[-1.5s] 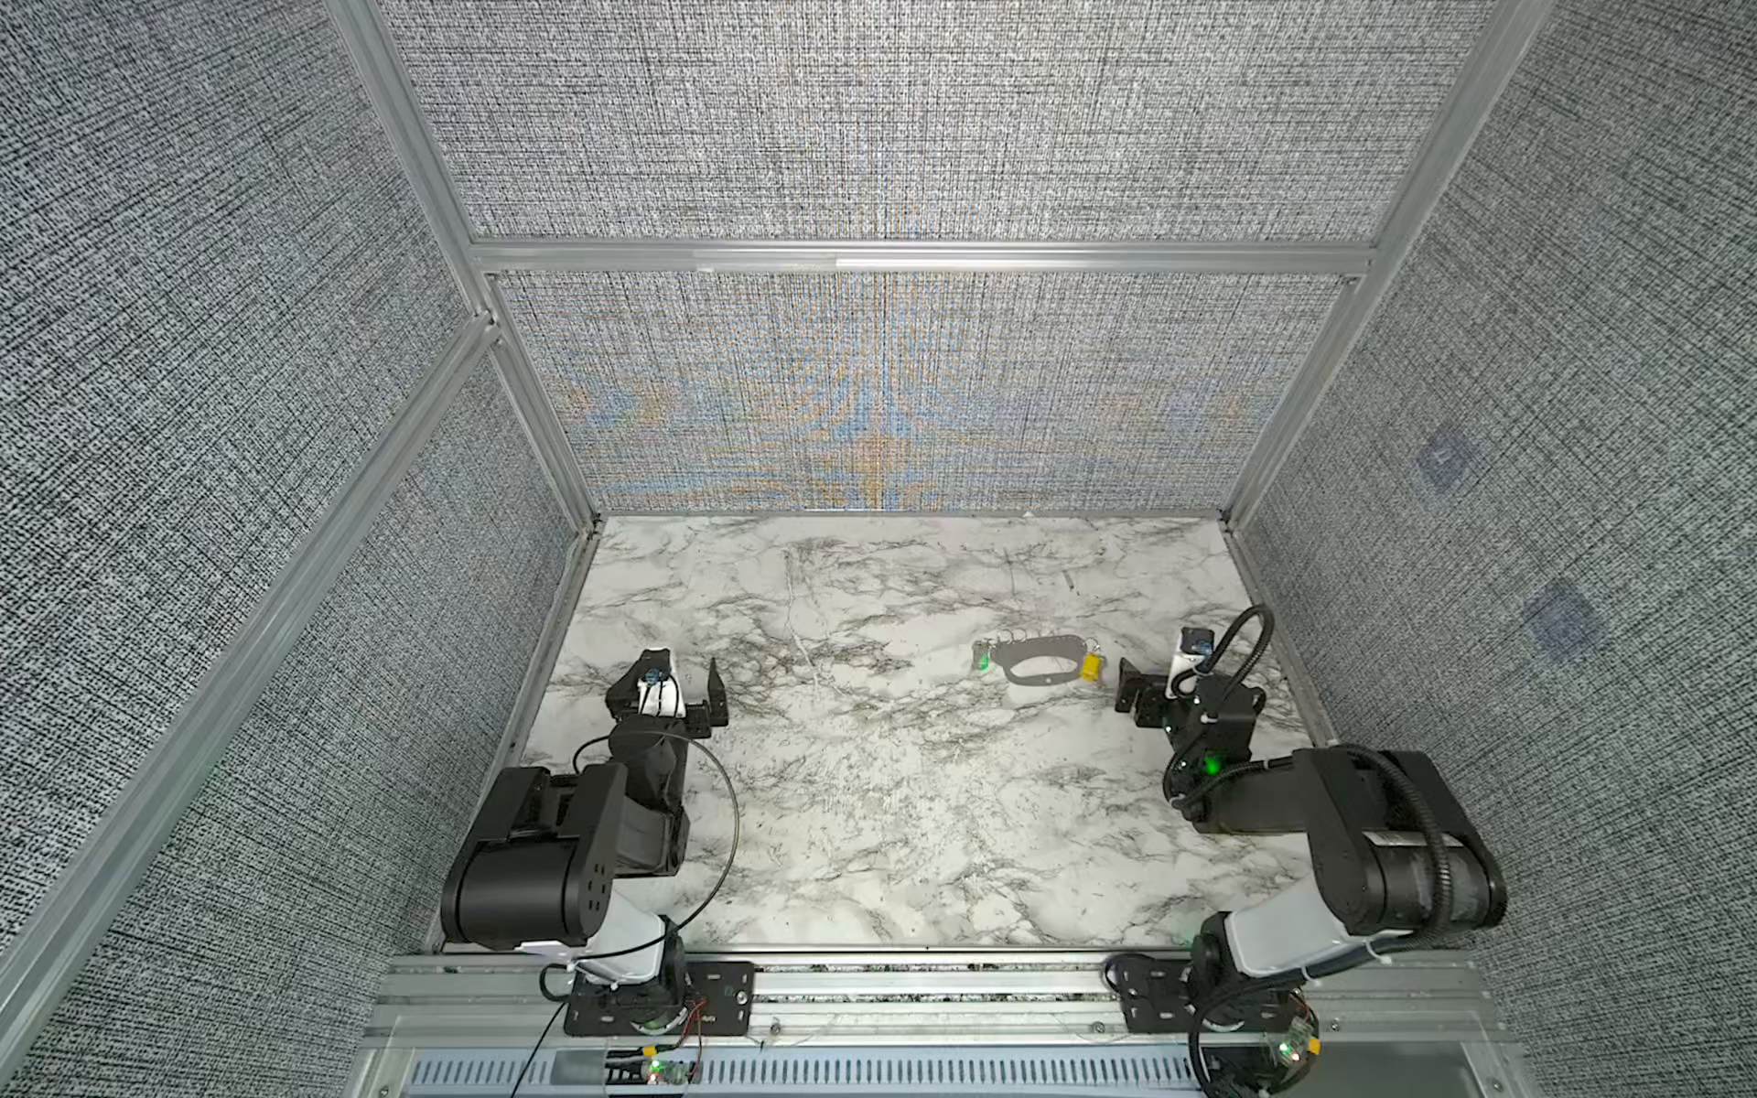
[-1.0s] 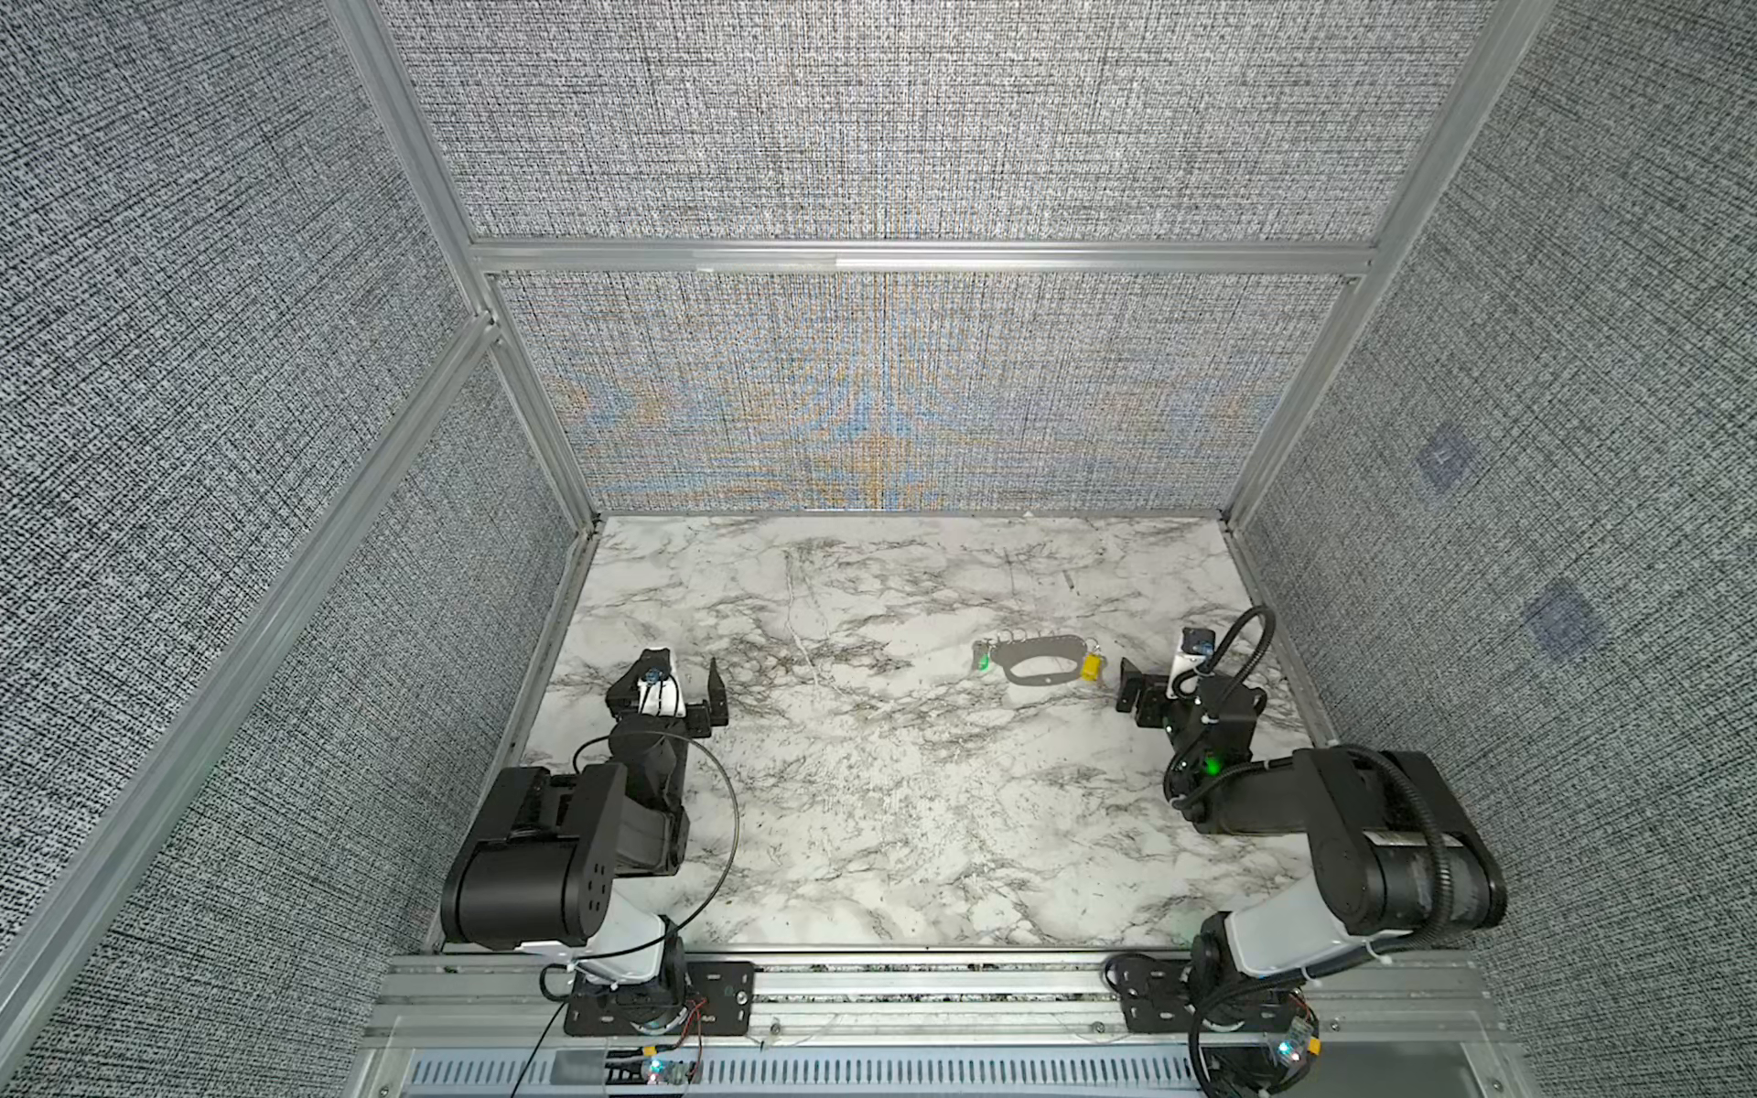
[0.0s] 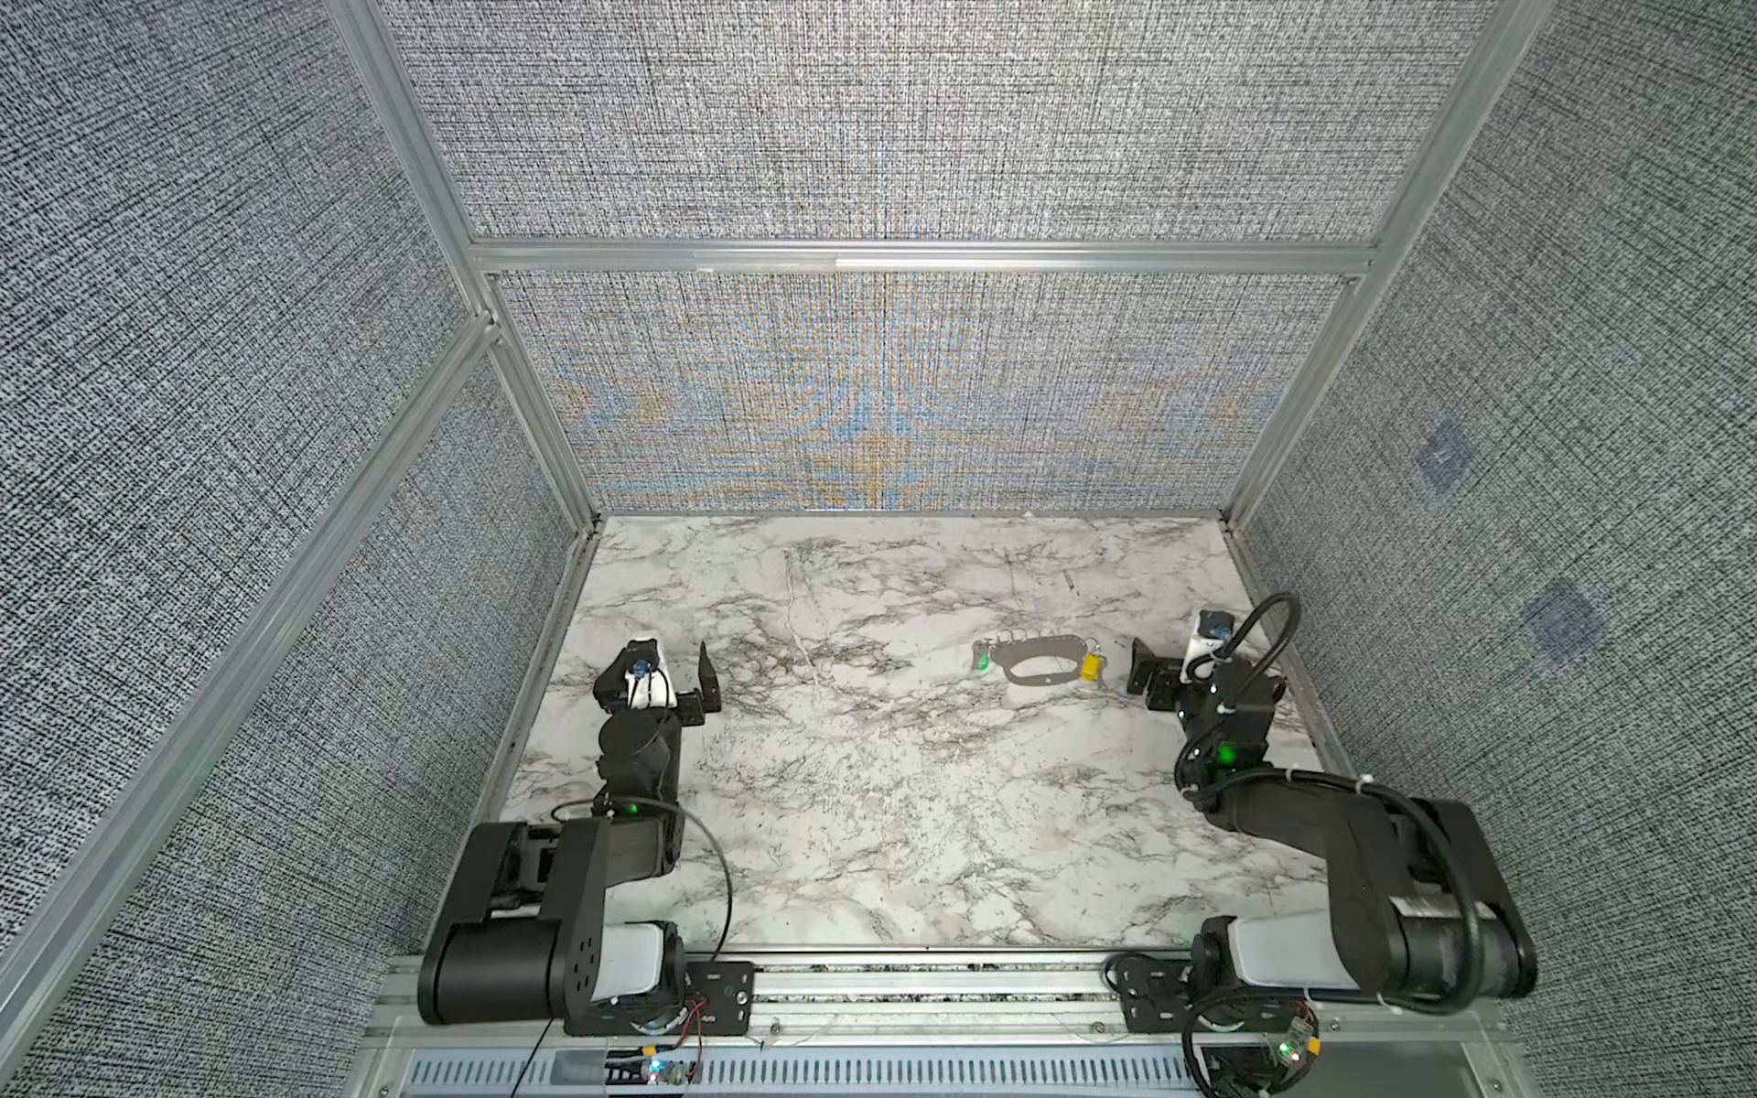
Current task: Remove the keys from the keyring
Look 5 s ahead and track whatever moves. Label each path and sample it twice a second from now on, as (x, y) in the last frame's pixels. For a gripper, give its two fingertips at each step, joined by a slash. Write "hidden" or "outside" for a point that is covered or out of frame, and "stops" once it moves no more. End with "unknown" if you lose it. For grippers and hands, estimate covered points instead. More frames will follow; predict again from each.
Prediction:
left gripper: (601, 678)/(703, 642) (664, 668)/(745, 647) (726, 658)/(788, 652) (741, 664)/(796, 662) (741, 671)/(798, 668) stops
right gripper: (1137, 640)/(1227, 637) (1049, 640)/(1106, 643) (962, 640)/(985, 649) (933, 637)/(950, 648) (927, 651)/(943, 664) (928, 653)/(944, 666) (926, 663)/(942, 677) (922, 669)/(938, 686) (946, 668)/(962, 684) (962, 667)/(978, 684) (969, 676)/(985, 692)

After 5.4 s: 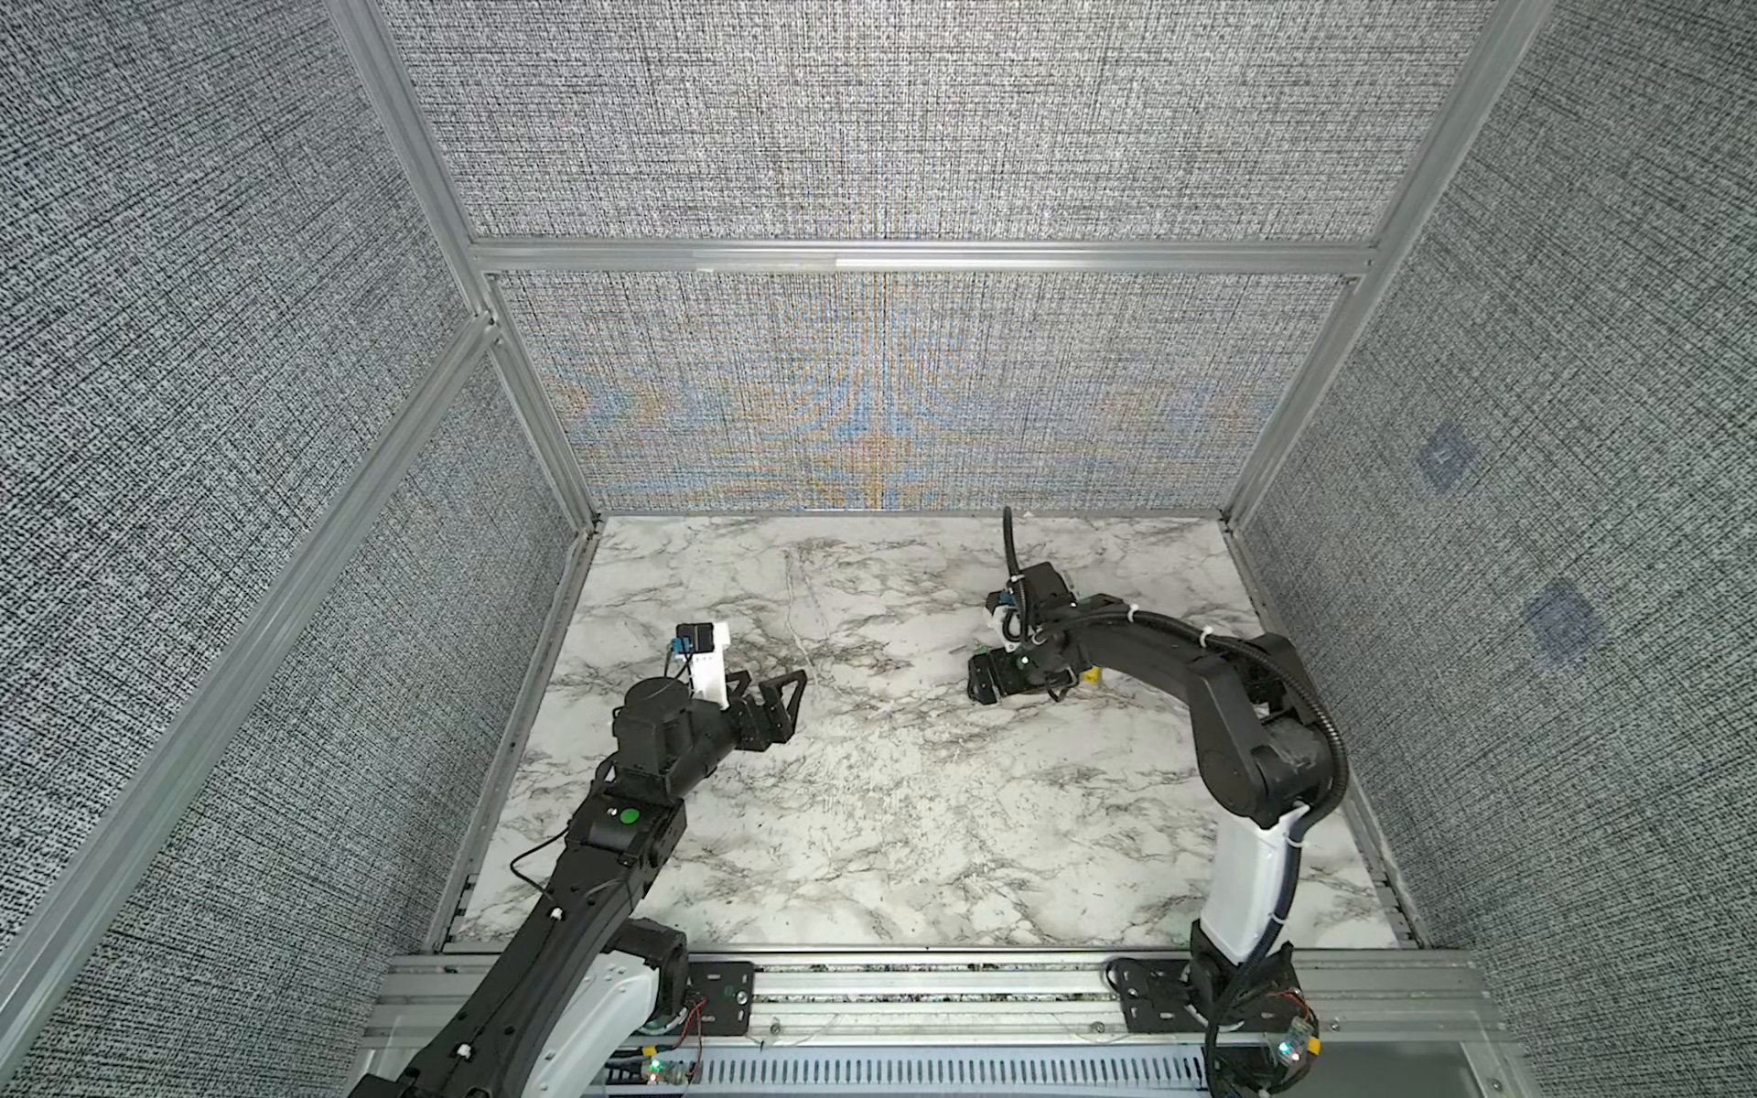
grey metal keyring plate: (1038, 659) (1048, 694) (1058, 729) (1060, 736) (1060, 736) (1060, 736) (1060, 736) (1060, 736) (1060, 736) (1055, 738) (1019, 762)
key with green tag: hidden hidden (997, 722) (992, 722) (991, 722) (991, 722) (991, 722) (991, 722) (991, 722) (991, 722) (962, 774)
left gripper: (752, 675)/(807, 673) (756, 680)/(811, 679) (760, 685)/(815, 685) (782, 673)/(833, 677) (792, 670)/(839, 673) (793, 670)/(842, 673) (793, 670)/(843, 675) (793, 673)/(843, 678) (793, 675)/(843, 681) (791, 675)/(840, 681) (822, 688)/(862, 705)
right gripper: (972, 689)/(988, 703) (989, 700)/(1007, 716) (1007, 711)/(1026, 730) (1001, 722)/(1027, 746) (993, 736)/(1020, 763) (991, 738)/(1019, 766) (991, 738)/(1019, 766) (991, 738)/(1021, 766) (991, 738)/(1024, 766) (996, 743)/(1029, 768) (984, 743)/(1009, 762)

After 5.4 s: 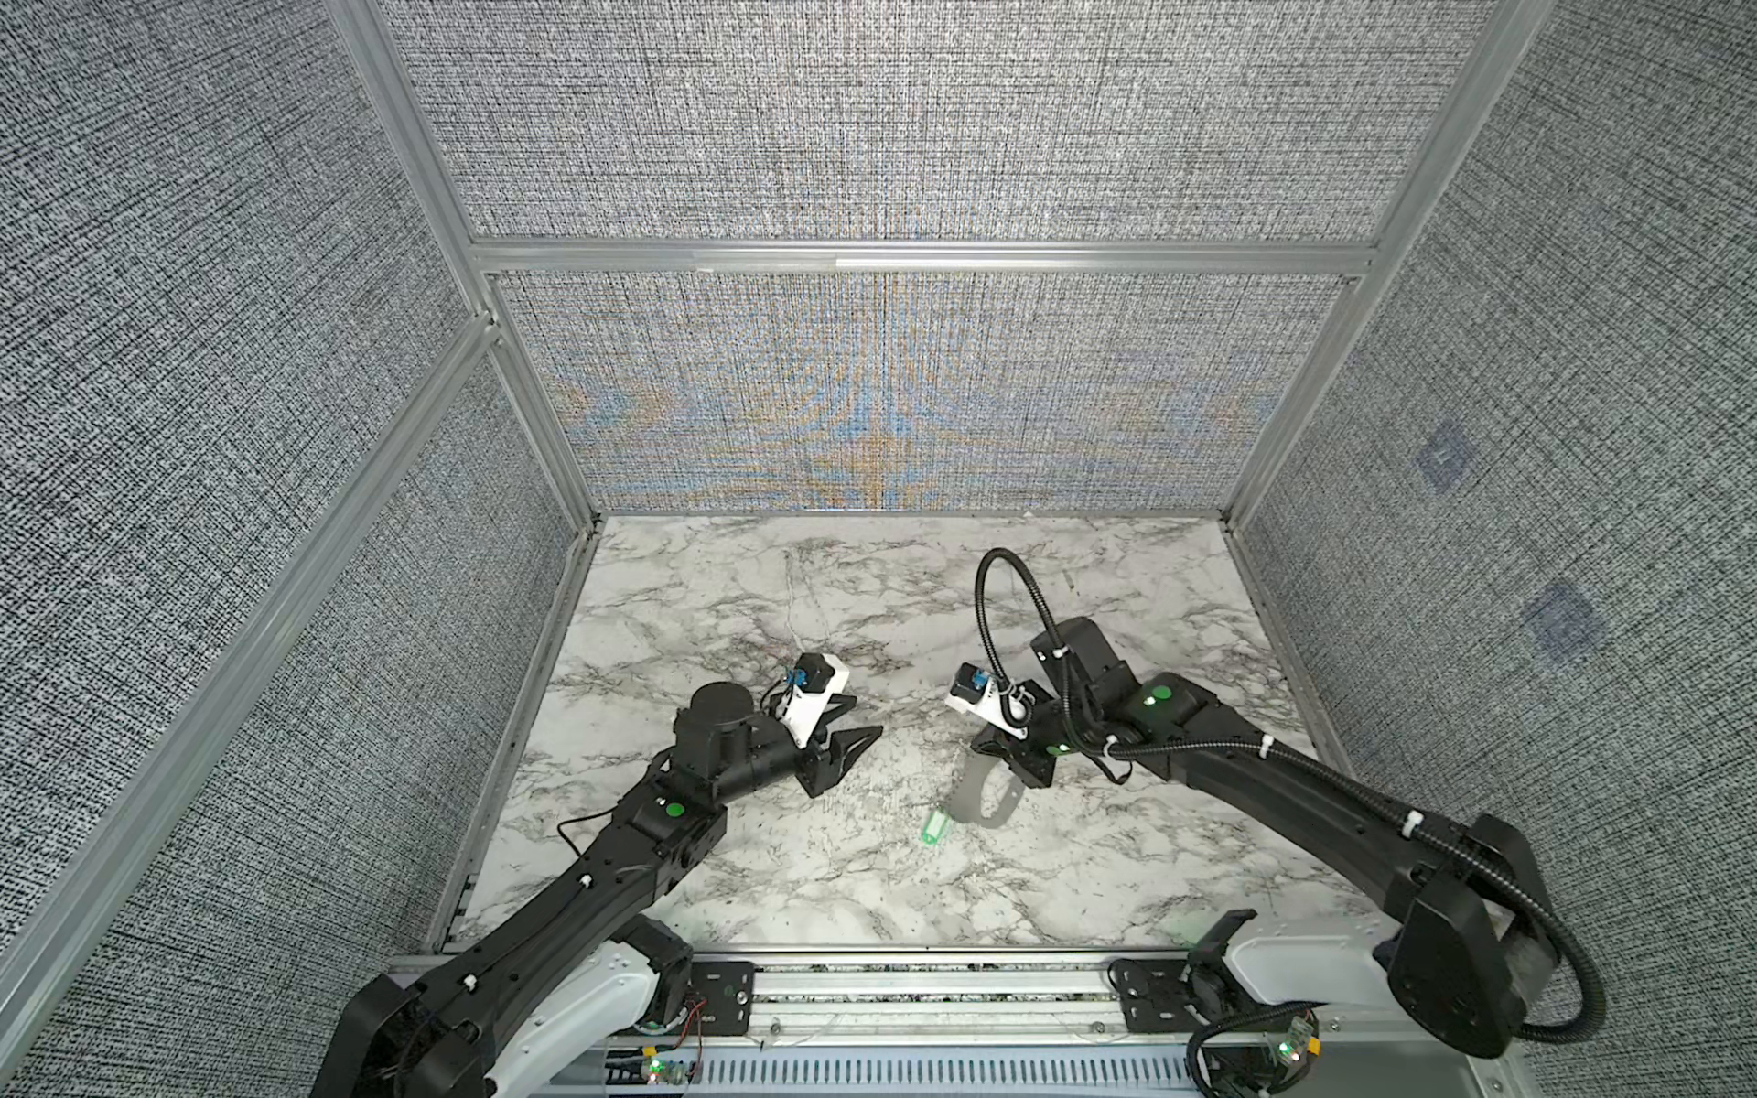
grey metal keyring plate: (983, 785) (984, 793) (983, 796) (983, 796) (983, 796) (983, 796) (983, 796) (983, 796) (979, 796) (966, 770) (953, 737)
key with green tag: (933, 826) (936, 829) (936, 829) (936, 829) (936, 829) (936, 829) (936, 829) (936, 829) (940, 829) (936, 799) (929, 762)
left gripper: (854, 700)/(884, 730) (849, 702)/(880, 731) (824, 699)/(861, 722) (804, 700)/(846, 719) (788, 697)/(832, 711) (788, 697)/(832, 711) (788, 697)/(832, 711) (788, 697)/(832, 713) (788, 697)/(832, 714) (814, 693)/(852, 715) (847, 687)/(876, 716)
right gripper: (972, 741)/(988, 755) (970, 764)/(986, 778) (958, 795)/(975, 809) (955, 800)/(972, 814) (949, 800)/(966, 814) (947, 802)/(964, 815) (947, 802)/(964, 815) (947, 799)/(964, 813) (945, 792)/(959, 804) (934, 757)/(944, 766) (922, 714)/(926, 722)

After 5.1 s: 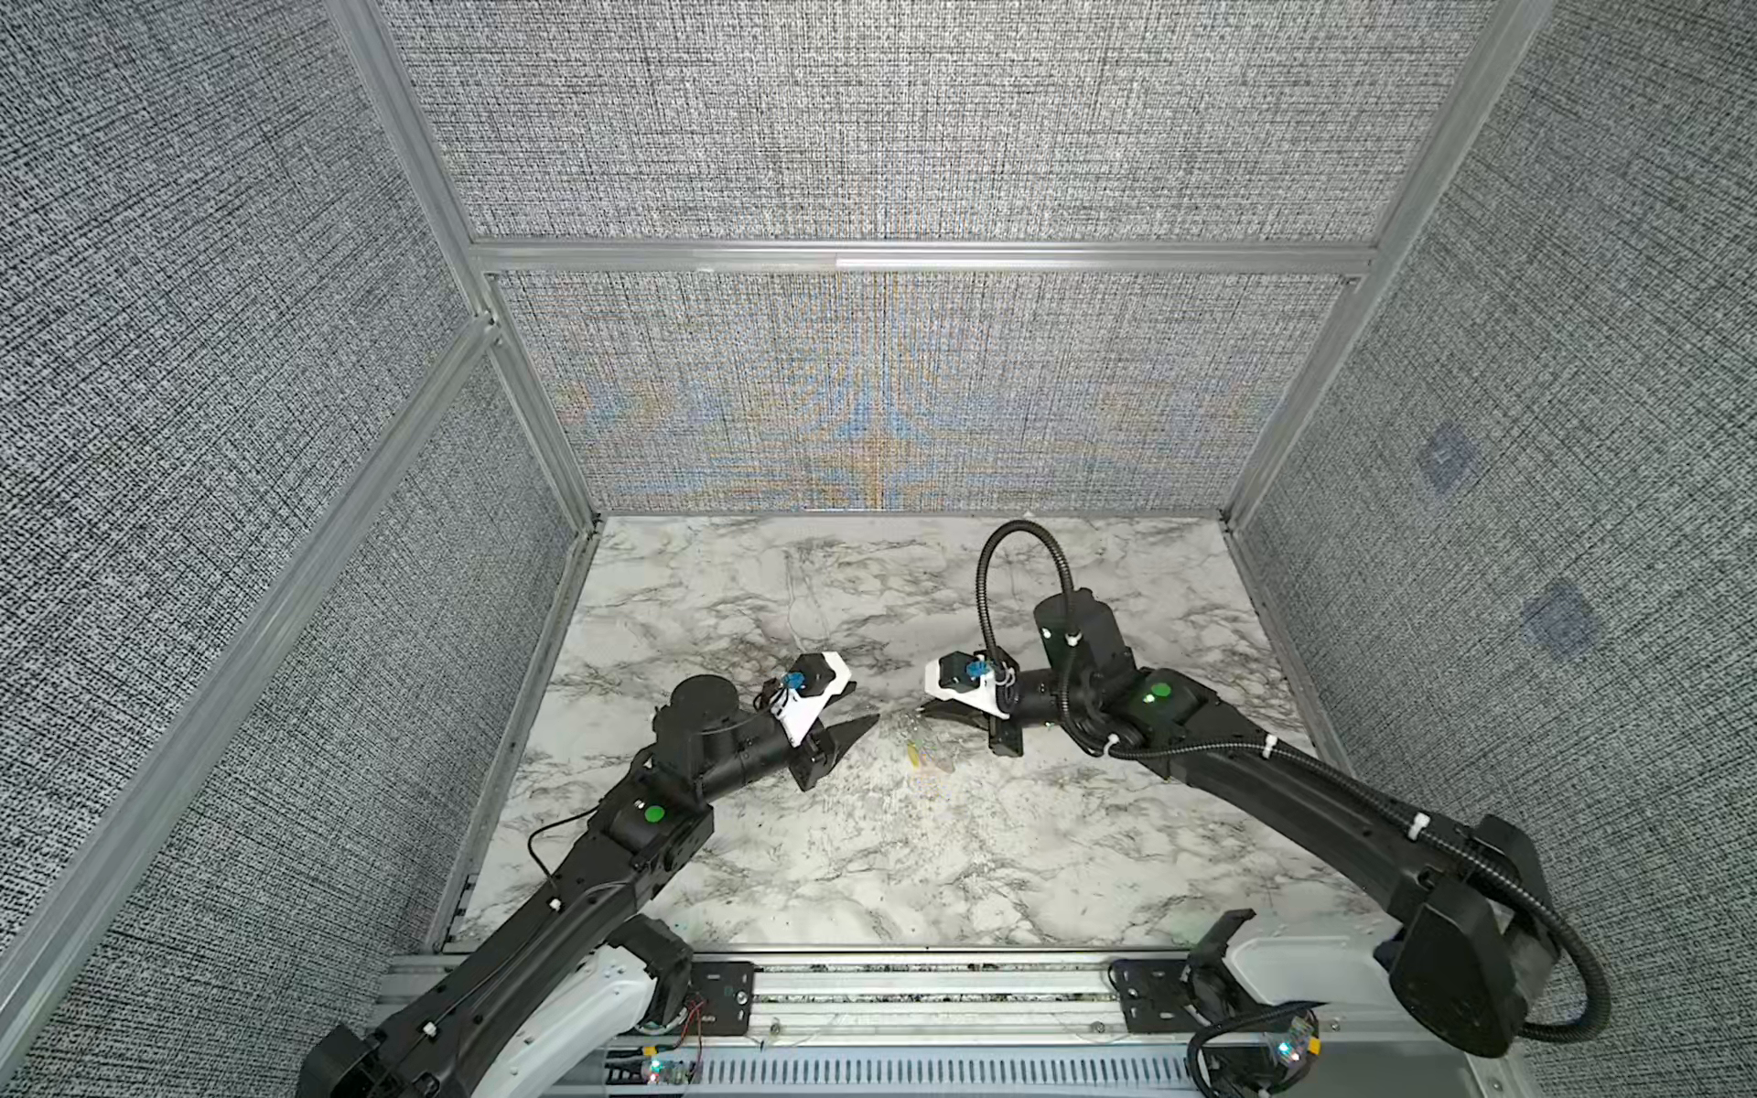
grey metal keyring plate: (950, 730) (944, 745) (939, 759) (933, 774) (928, 766) (922, 758) (927, 771) (932, 786) (938, 786) stops
key with yellow tag: (914, 752) (911, 765) (909, 778) (906, 791) stops
left gripper: (854, 686)/(881, 716) (873, 705)/(894, 731) (892, 723)/(907, 746) (912, 741)/(920, 760) (920, 744)/(925, 758) (928, 747)/(931, 755) (929, 749)/(932, 756) (930, 751)/(933, 757) (934, 749)/(937, 755) stops
right gripper: (920, 705)/(922, 714) (924, 718)/(927, 727) (929, 731)/(932, 739) (933, 744)/(936, 752) (932, 743)/(935, 751) (931, 741)/(933, 749) (945, 745)/(946, 756) (961, 748)/(959, 763) (967, 748)/(964, 767) (969, 742)/(964, 759) (956, 741)/(953, 750)

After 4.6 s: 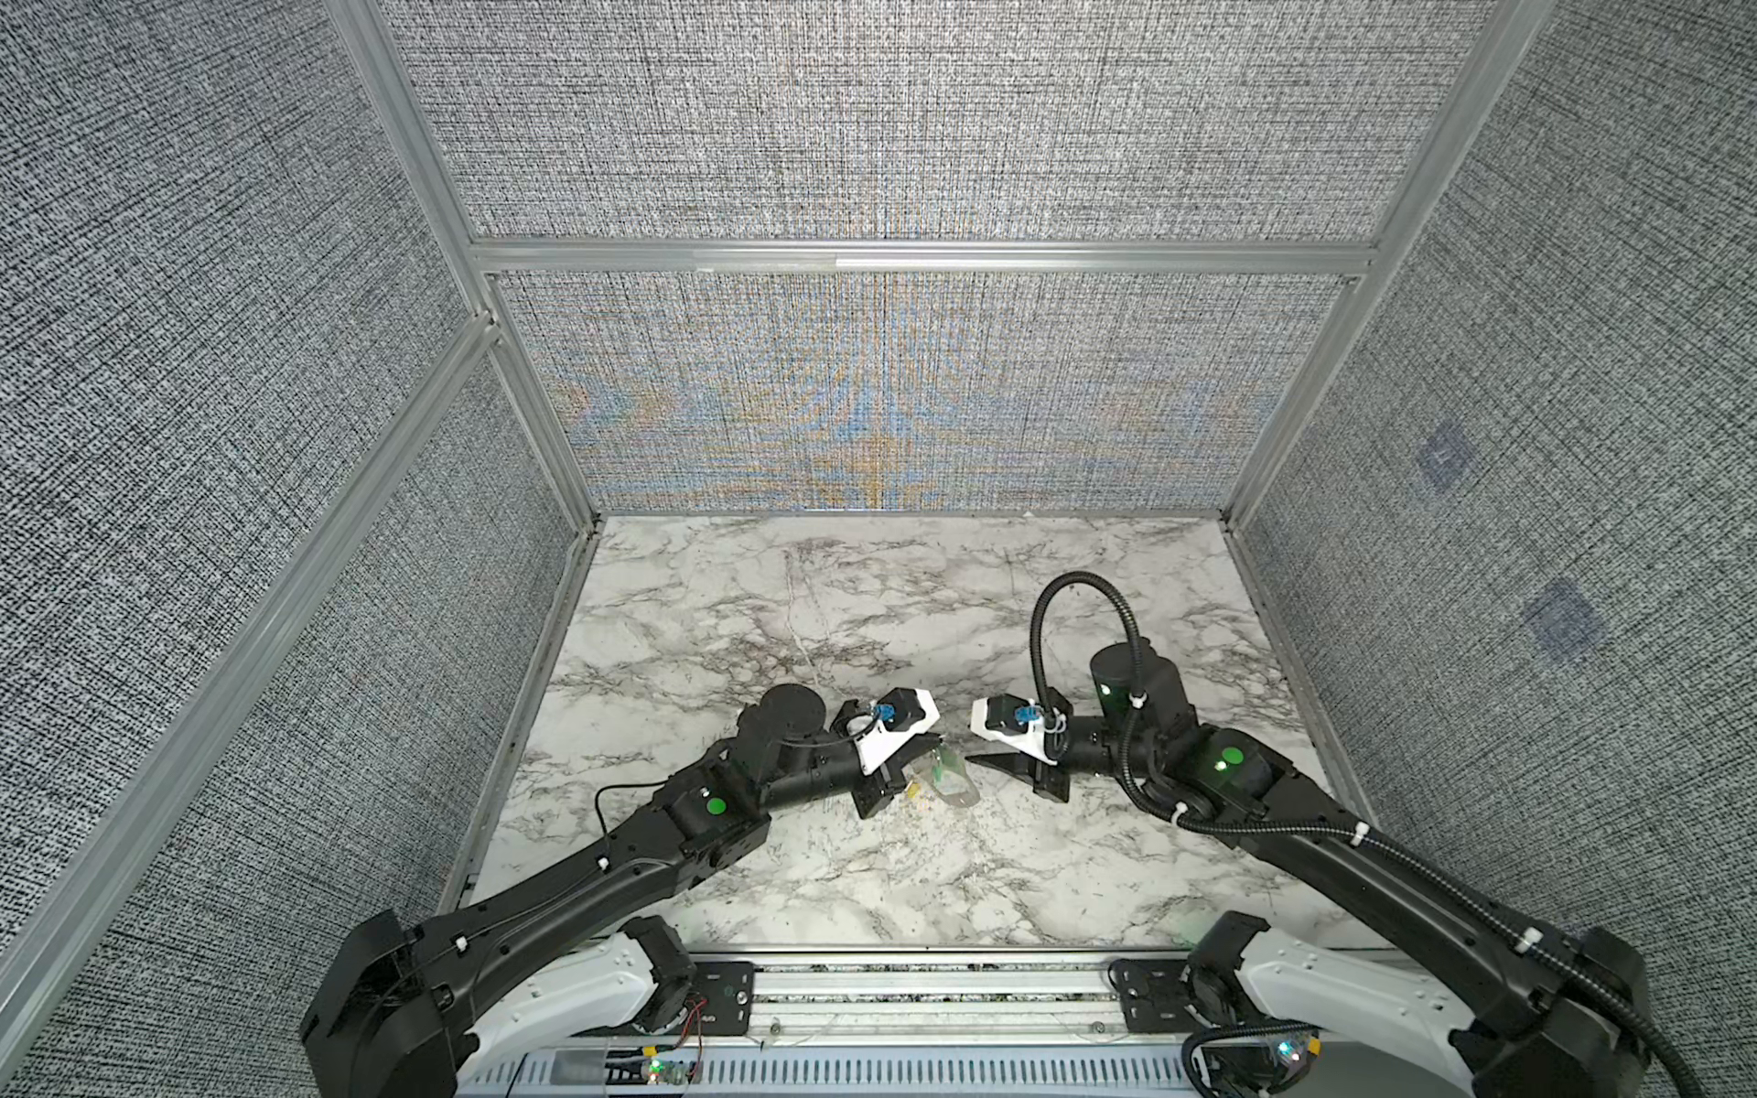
grey metal keyring plate: (950, 777) (950, 785) (950, 788) (936, 752) (928, 736) (931, 759) (933, 747) (931, 733) (936, 727) (931, 748) (920, 755)
key with green tag: (950, 766) (950, 772) (950, 774) (942, 780) (931, 780) hidden hidden hidden (931, 736) hidden (917, 752)
key with yellow tag: (914, 788) (918, 794) (925, 796) (928, 796) (925, 796) hidden hidden hidden (929, 752) (915, 752) (909, 765)
left gripper: (942, 733)/(944, 741) (945, 741)/(945, 749) (947, 741)/(947, 749) (917, 738)/(928, 760) (920, 738)/(933, 760) (922, 731)/(939, 760) (922, 728)/(936, 747) (917, 724)/(928, 735) (912, 726)/(920, 734) stops
right gripper: (969, 741)/(964, 758) (955, 741)/(952, 749) (950, 741)/(950, 749) (947, 738)/(947, 747) (936, 733)/(936, 741) (933, 728)/(933, 736) (931, 718)/(931, 726) (931, 703)/(933, 710) (930, 694)/(933, 699) (928, 707)/(928, 715) (925, 718)/(925, 724)

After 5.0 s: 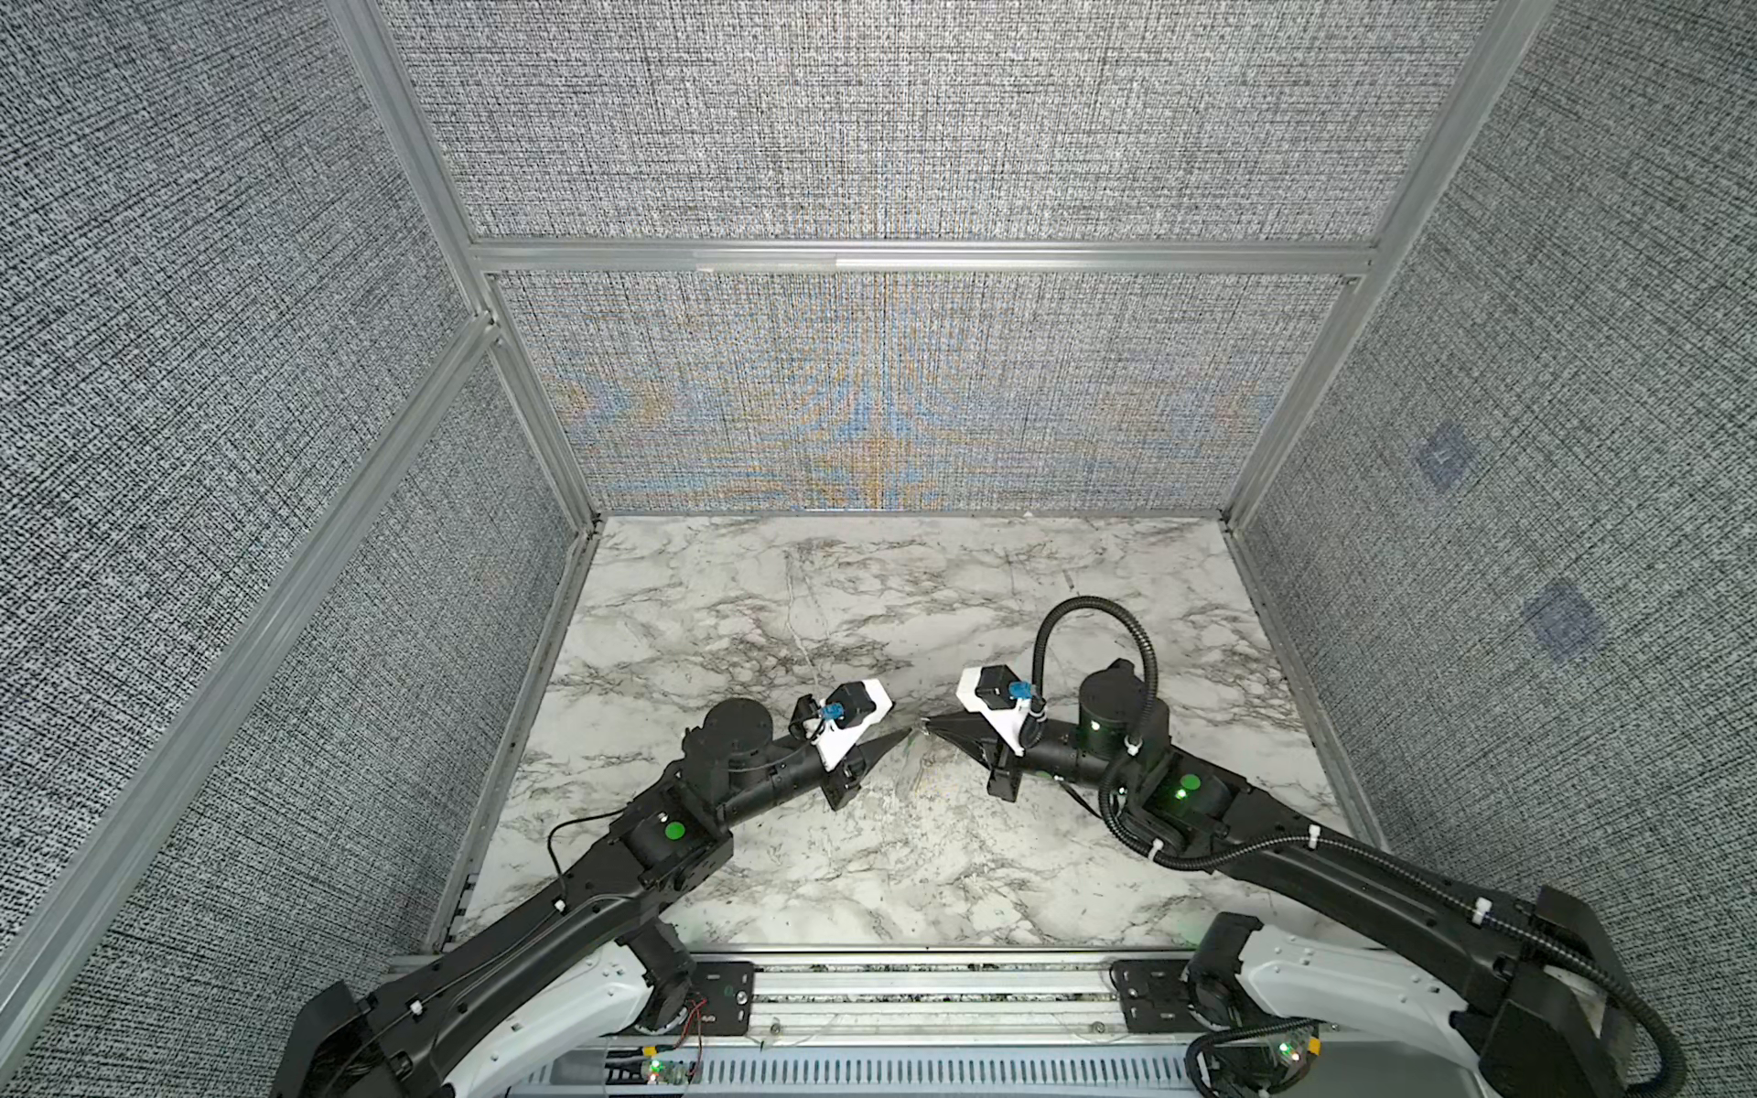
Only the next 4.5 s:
key with yellow tag: (909, 766) (906, 777) (906, 791) (922, 781) (942, 780) (944, 788) hidden (920, 782) (925, 779) (920, 766)

